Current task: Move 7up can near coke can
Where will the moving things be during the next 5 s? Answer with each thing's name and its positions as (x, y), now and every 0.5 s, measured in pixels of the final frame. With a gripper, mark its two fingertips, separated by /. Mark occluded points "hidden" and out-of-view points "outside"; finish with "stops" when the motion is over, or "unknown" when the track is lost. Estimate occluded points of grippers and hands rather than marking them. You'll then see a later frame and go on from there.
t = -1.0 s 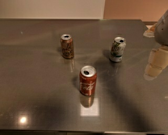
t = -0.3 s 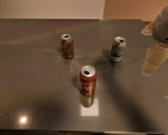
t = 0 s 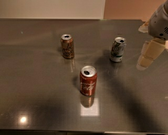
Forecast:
white and green 7up can: (118, 50) (118, 50) (118, 50) (118, 50) (118, 50) (118, 50) (117, 50) (117, 51) (118, 54) (114, 63) (110, 69)
robot gripper: (140, 68)/(140, 30) (134, 60)/(135, 27) (129, 55)/(130, 26) (125, 53)/(127, 26) (122, 54)/(125, 29) (119, 54)/(122, 32) (119, 53)/(120, 37) (119, 52)/(119, 39) (120, 56)/(119, 41) (117, 65)/(113, 49) (114, 72)/(108, 55)

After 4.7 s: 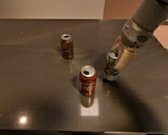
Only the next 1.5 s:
white and green 7up can: (112, 66) (109, 71) (108, 74) (108, 75)
robot gripper: (116, 68)/(111, 51) (113, 74)/(107, 57) (112, 78)/(106, 61) (118, 86)/(105, 54)

